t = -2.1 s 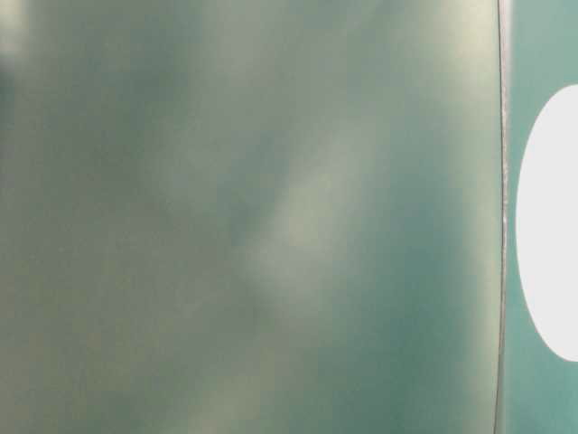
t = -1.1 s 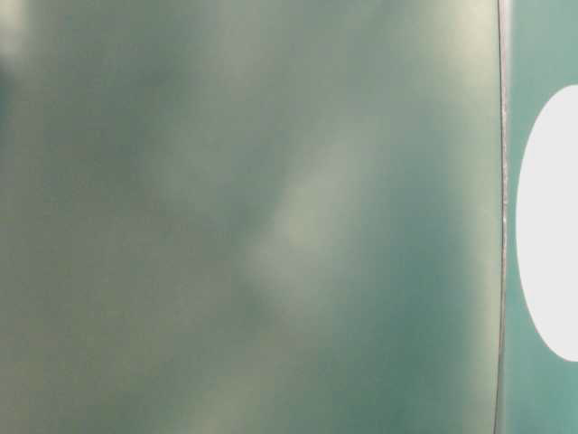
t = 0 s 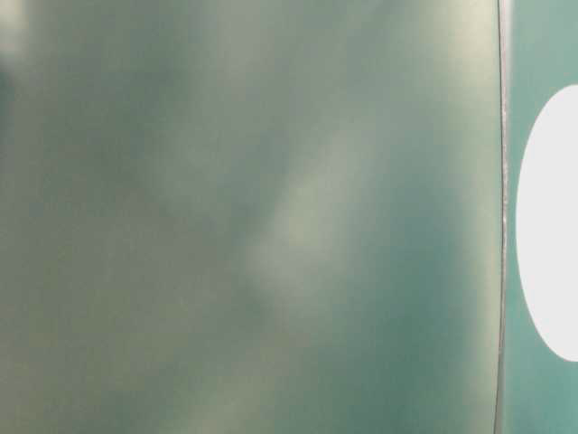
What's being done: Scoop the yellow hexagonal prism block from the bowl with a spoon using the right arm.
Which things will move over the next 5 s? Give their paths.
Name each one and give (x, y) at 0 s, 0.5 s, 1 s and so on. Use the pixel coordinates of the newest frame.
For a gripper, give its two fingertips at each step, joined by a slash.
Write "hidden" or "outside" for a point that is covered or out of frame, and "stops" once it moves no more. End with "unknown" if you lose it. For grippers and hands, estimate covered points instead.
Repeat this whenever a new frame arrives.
red plastic spoon: hidden hidden hidden hidden (547, 23) (516, 19) hidden hidden hidden hidden hidden

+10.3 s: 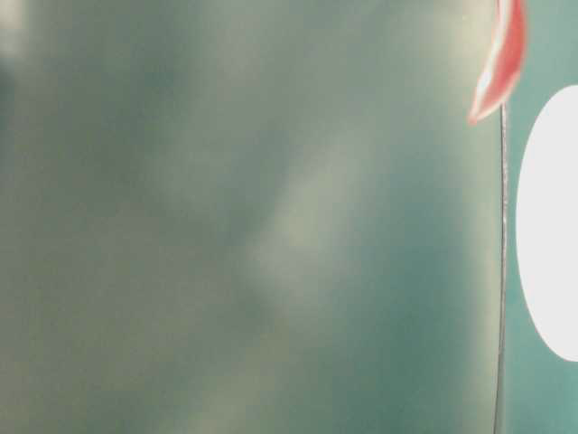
red plastic spoon: (506, 47) (419, 89) (447, 98) (509, 118) (527, 118) (544, 118) (555, 137) (555, 187) (554, 212) (539, 212) (467, 206)
yellow hexagonal prism block: hidden hidden hidden hidden hidden hidden hidden hidden hidden (542, 279) (466, 257)
black robot gripper: outside (387, 0)/(377, 4) (395, 17)/(385, 27) (442, 56)/(431, 70) (477, 71)/(467, 86) (510, 86)/(502, 101) (529, 113)/(522, 127) (524, 157)/(519, 169) (519, 177)/(515, 188) (498, 157)/(491, 168) (435, 131)/(427, 139)

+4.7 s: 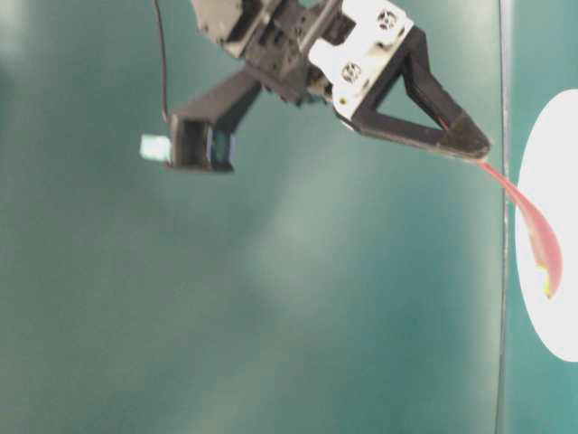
red plastic spoon: (530, 215) (430, 201) (356, 187) (350, 184) (353, 182) (362, 176) (362, 176) (360, 178) (359, 178) (359, 179) (354, 182)
yellow hexagonal prism block: (542, 279) (424, 245) (345, 228) (340, 223) (342, 222) (351, 217) (351, 217) (349, 218) (349, 219) (348, 219) (343, 222)
black robot gripper: (486, 149)/(479, 159) (406, 120)/(398, 128) (336, 101)/(326, 109) (330, 97)/(321, 104) (331, 95)/(321, 102) (338, 89)/(327, 97) (337, 89)/(327, 97) (336, 91)/(325, 99) (335, 91)/(324, 99) (334, 92)/(324, 100) (331, 95)/(321, 102)

